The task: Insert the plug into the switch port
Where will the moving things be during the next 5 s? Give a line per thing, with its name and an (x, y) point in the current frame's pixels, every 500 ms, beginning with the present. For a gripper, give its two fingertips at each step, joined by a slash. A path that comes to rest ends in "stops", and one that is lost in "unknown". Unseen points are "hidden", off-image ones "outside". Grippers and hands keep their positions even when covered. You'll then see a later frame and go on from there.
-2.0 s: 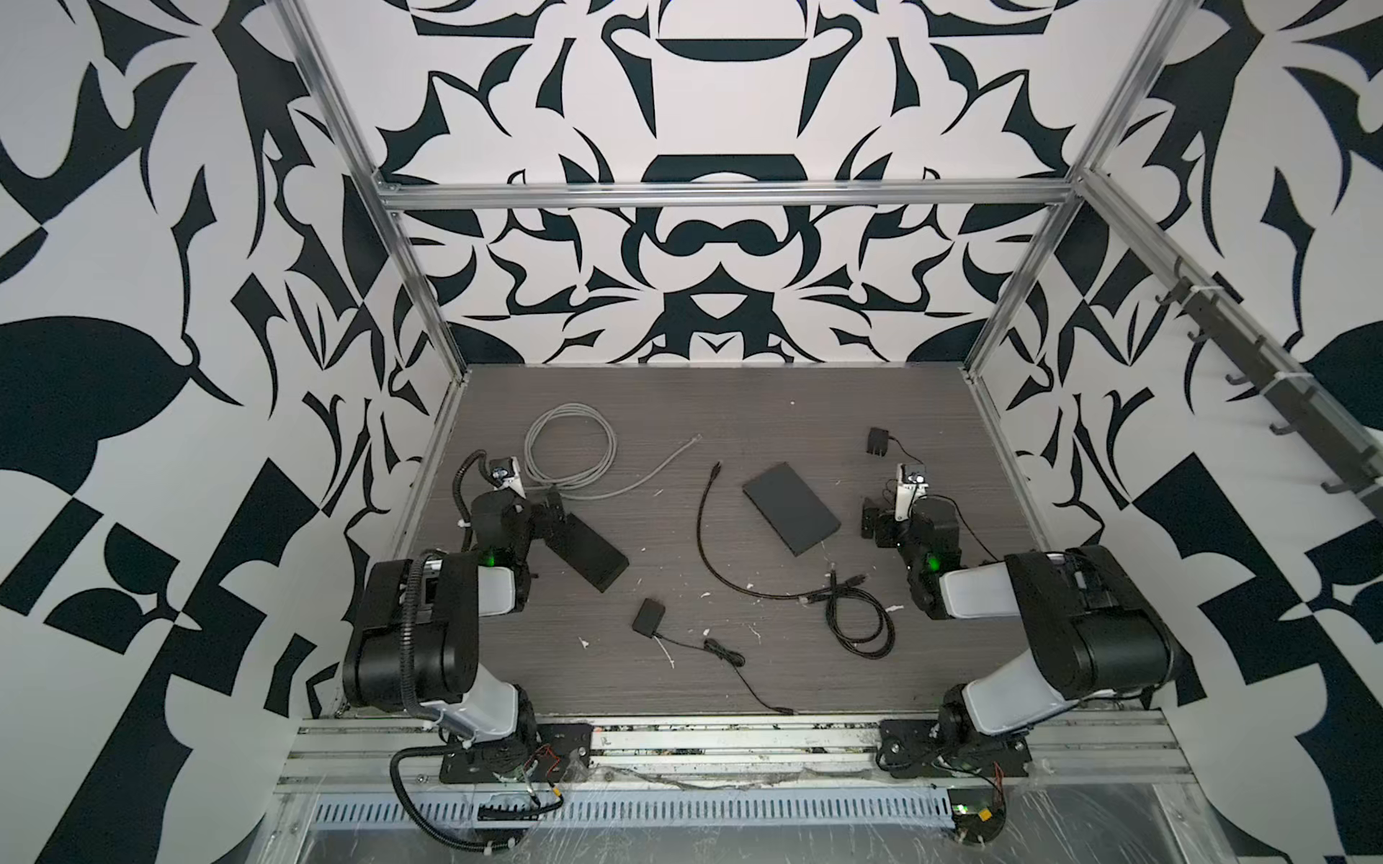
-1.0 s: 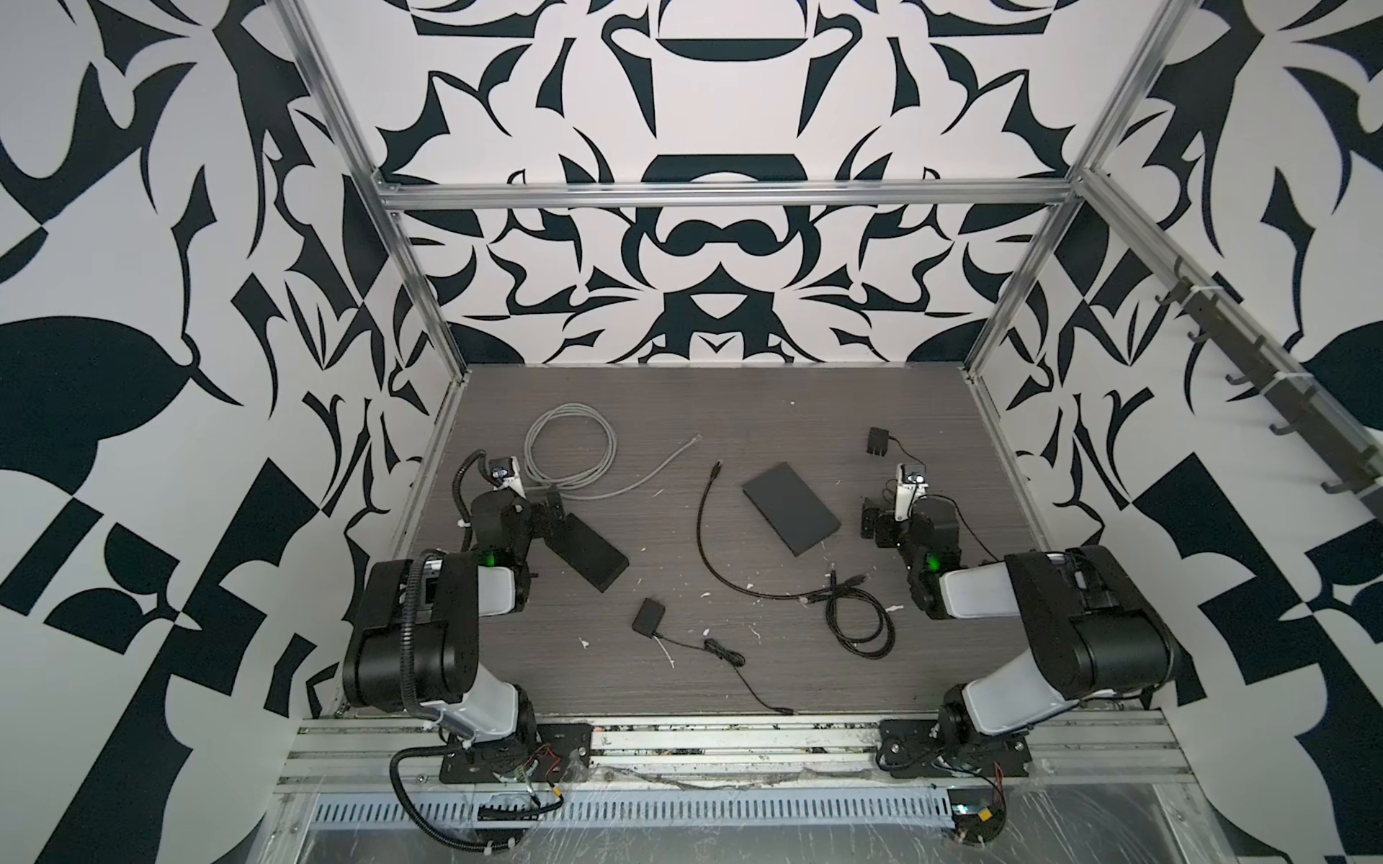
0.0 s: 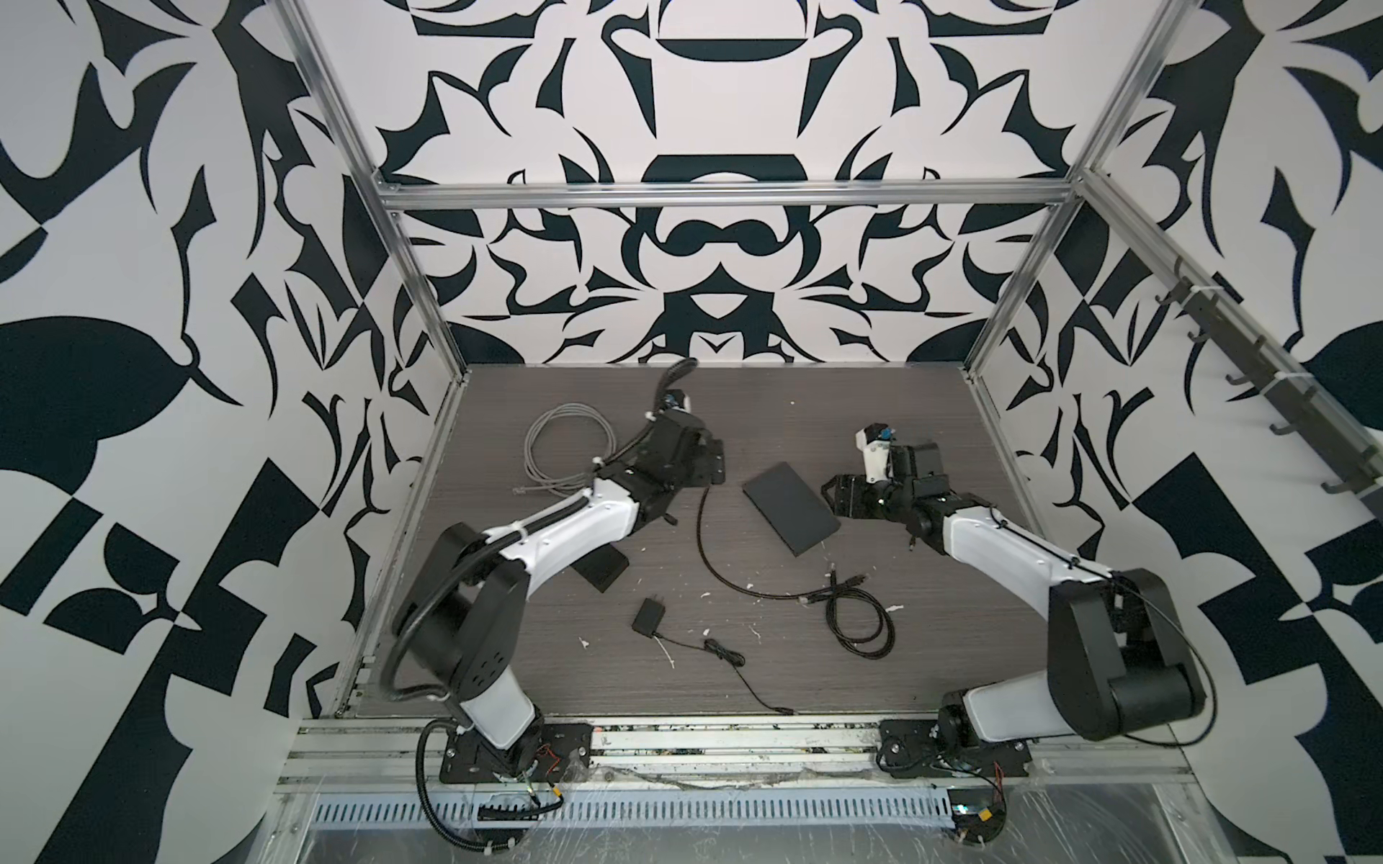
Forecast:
robot's left gripper: (666, 450)/(716, 449) (738, 512)/(782, 505) (747, 491)/(787, 482) (735, 481)/(776, 480) (743, 470)/(787, 476) (750, 475)/(791, 481) (786, 483)/(816, 485) (836, 509)/(858, 506) (847, 524)/(865, 520) stops
robot's right gripper: (824, 489)/(857, 491) (812, 512)/(839, 515) (792, 521)/(815, 524) (883, 497)/(912, 508) (912, 524)/(933, 535) (913, 520)/(922, 525) (914, 519)/(914, 519) (898, 519)/(898, 519) (889, 514)/(889, 515) (876, 509)/(876, 509) (873, 508)/(873, 508)

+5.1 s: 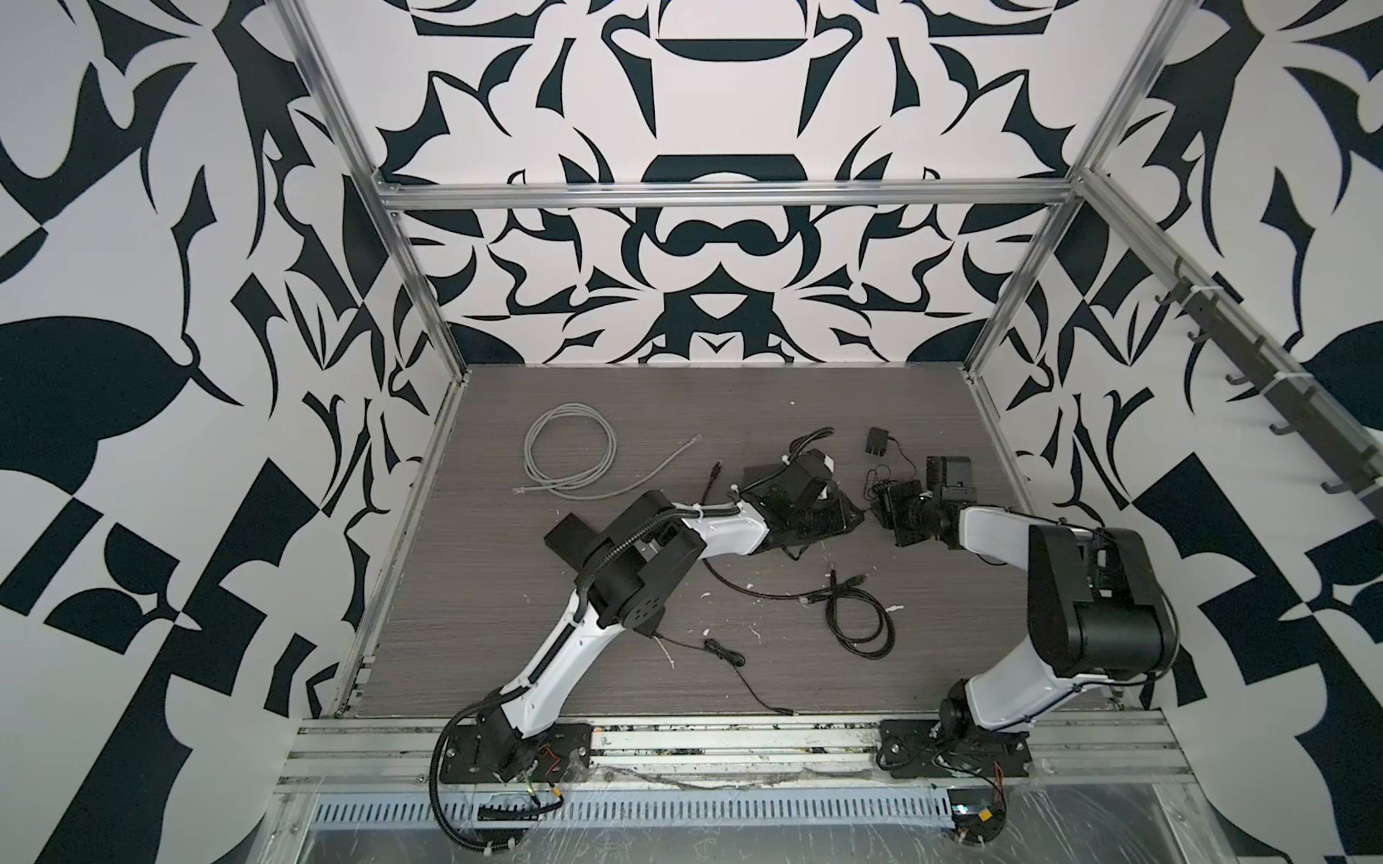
robot's left gripper: (852, 520)/(864, 517) (852, 519)/(862, 516) (854, 515)/(860, 513) (850, 516)/(853, 516) (813, 497)/(817, 496) (818, 484)/(820, 483) stops
robot's right gripper: (872, 508)/(872, 508) (869, 509)/(869, 509) (868, 511)/(868, 511) (863, 507)/(866, 516) (842, 470)/(854, 468) (834, 481)/(839, 469) (831, 487)/(834, 475) stops

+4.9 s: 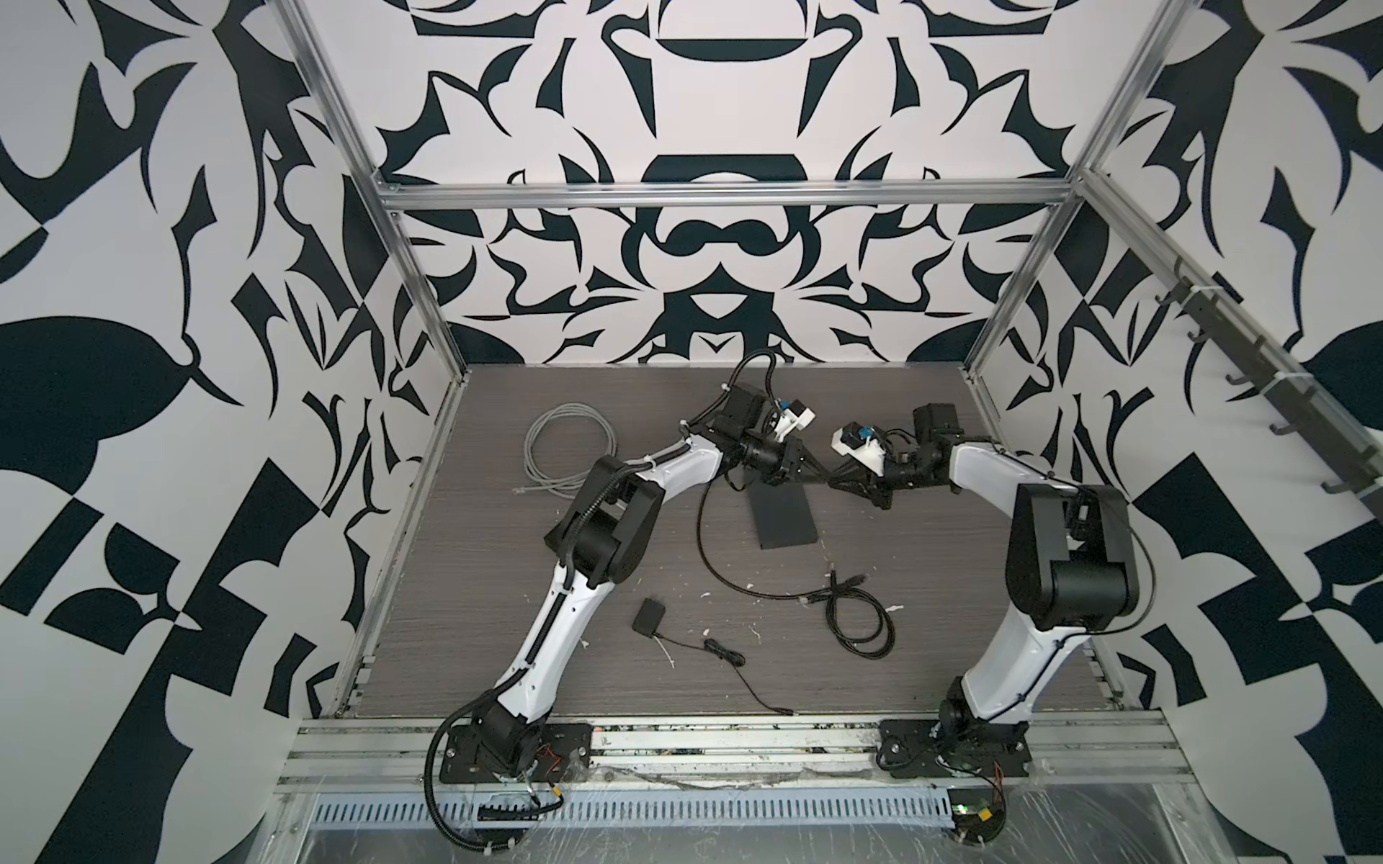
dark gray network switch: (782, 505) (782, 505) (782, 505) (782, 505) (778, 506) (749, 508) stops
robot's left gripper: (825, 477)/(827, 476) (825, 477)/(827, 476) (774, 464)/(793, 457) (744, 474)/(769, 468) (731, 482)/(757, 474) (738, 472)/(760, 466) (731, 474)/(753, 469) (770, 472)/(787, 468) (789, 475)/(803, 469) stops
robot's right gripper: (828, 484)/(829, 478) (828, 481)/(828, 481) (835, 482)/(835, 482) (824, 504)/(824, 504) (816, 515)/(816, 515) (792, 524)/(792, 524) (816, 503)/(817, 503) (812, 485)/(812, 485) stops

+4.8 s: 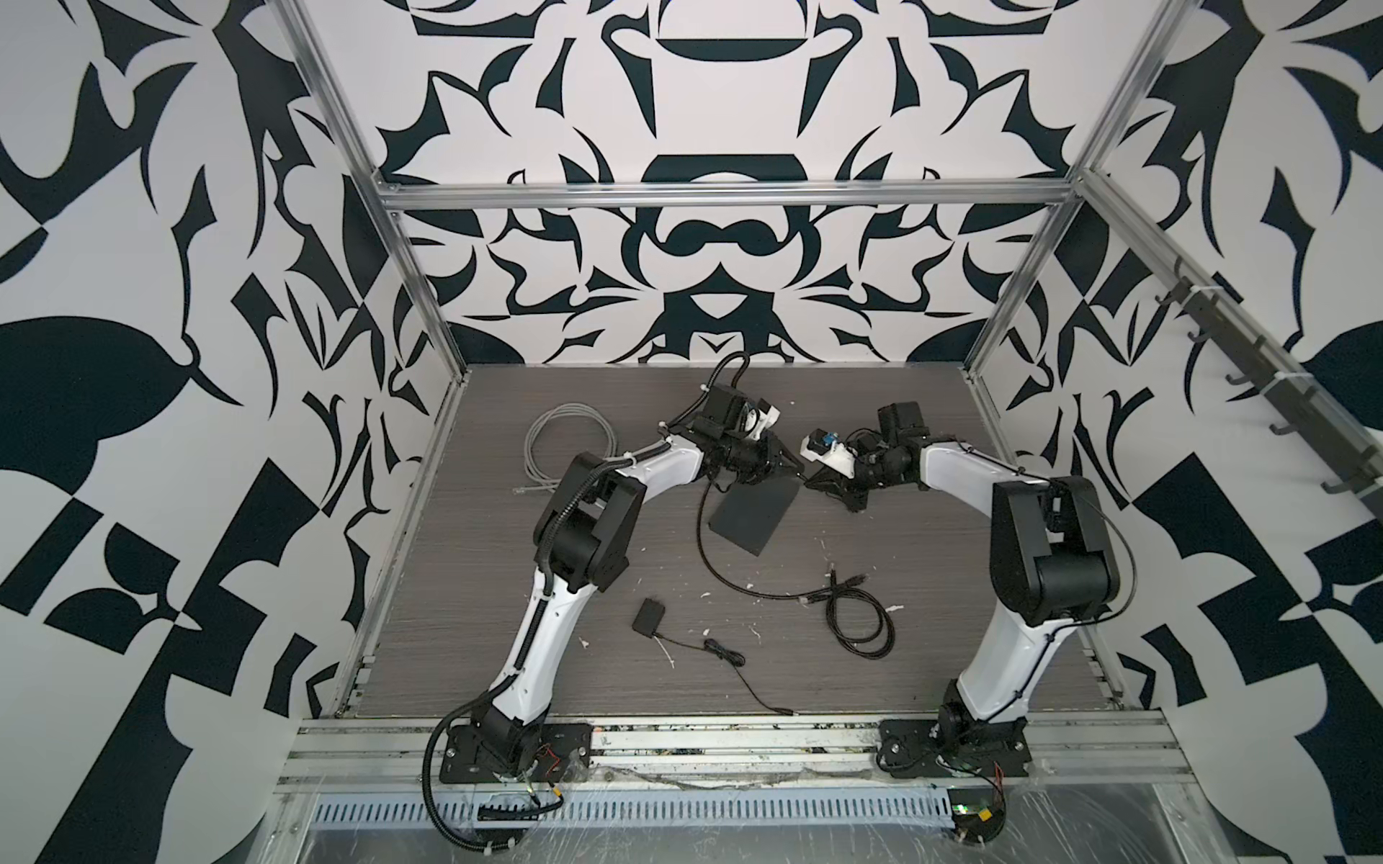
robot's left gripper: (798, 471)/(803, 468) (801, 472)/(803, 470) (802, 468)/(804, 467) (800, 469)/(802, 468) (800, 472)/(802, 471) (801, 471)/(802, 470) (802, 471)/(803, 470) (801, 472)/(803, 469) (751, 463)/(767, 454) (728, 473)/(749, 469) (738, 470)/(761, 469)

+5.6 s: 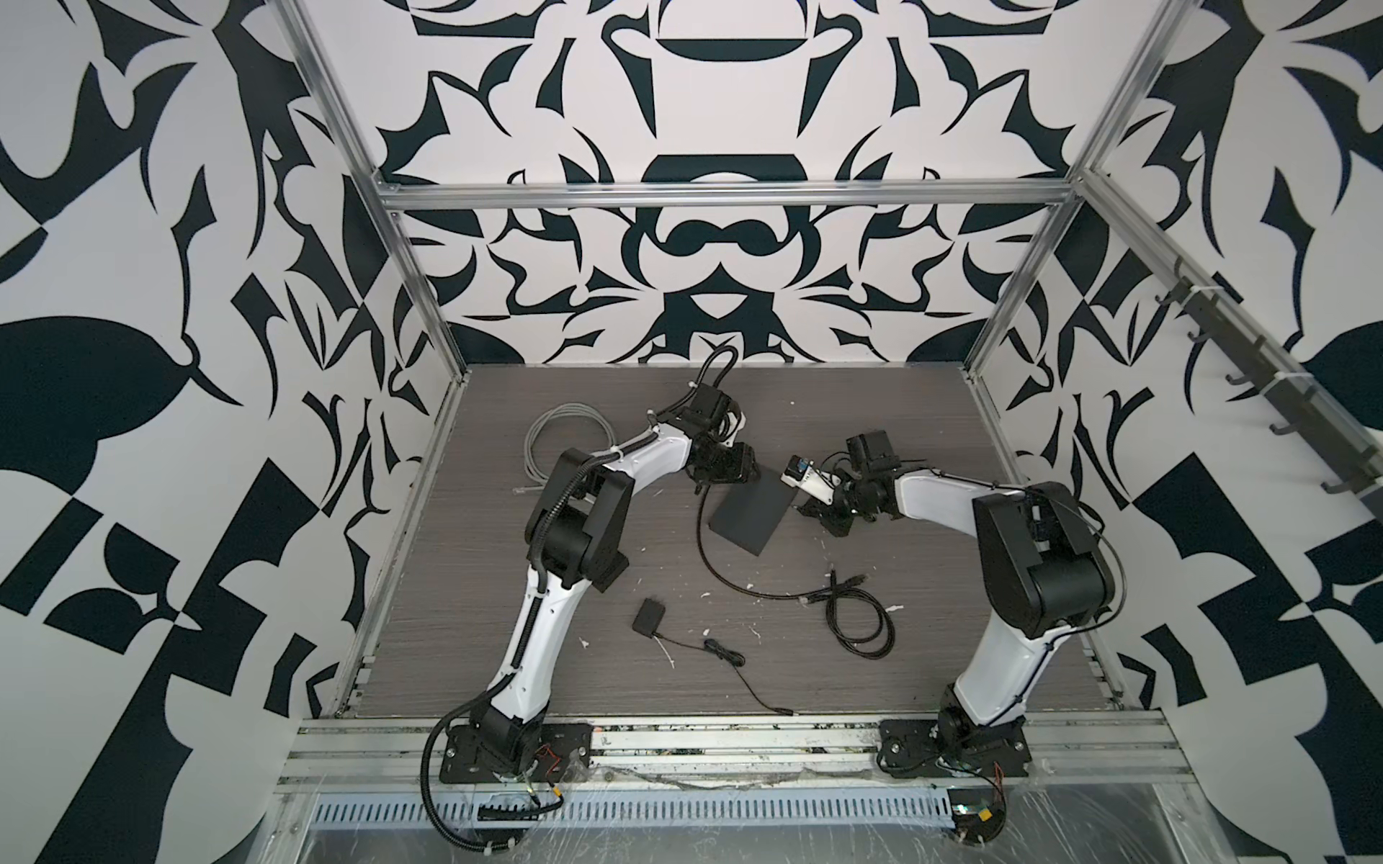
robot's right gripper: (806, 510)/(806, 510) (795, 497)/(795, 497) (788, 485)/(788, 485) (799, 507)/(799, 507) (787, 503)/(787, 503) (773, 513)/(774, 513) (792, 519)/(792, 519) (785, 517)/(785, 517) stops

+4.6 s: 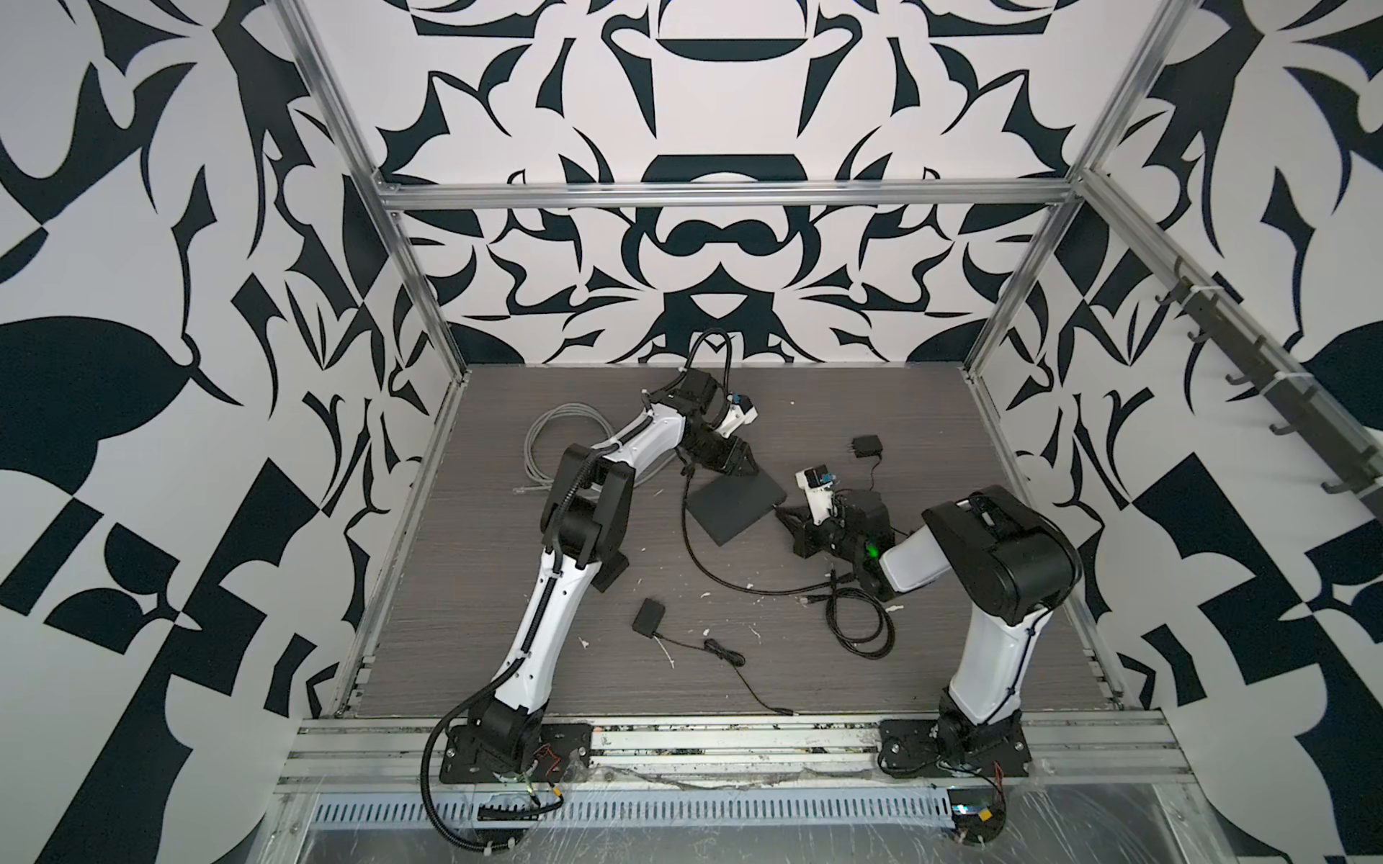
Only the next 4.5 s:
dark gray network switch: (735, 499) (735, 499) (735, 499) (735, 499) (733, 495) (744, 503) (757, 512) (768, 521) stops
robot's left gripper: (743, 470)/(759, 474) (744, 471)/(758, 476) (746, 474)/(759, 480) (747, 475)/(759, 481) (745, 471)/(758, 477) (742, 477)/(757, 481) (753, 488)/(771, 489) stops
robot's right gripper: (780, 515)/(780, 515) (779, 513)/(780, 513) (779, 513)/(779, 513) (779, 513)/(779, 513) (774, 506)/(775, 506) (781, 505)/(789, 504) (800, 509)/(817, 507) (795, 485)/(809, 480) (818, 521)/(834, 514) (828, 536)/(837, 524)

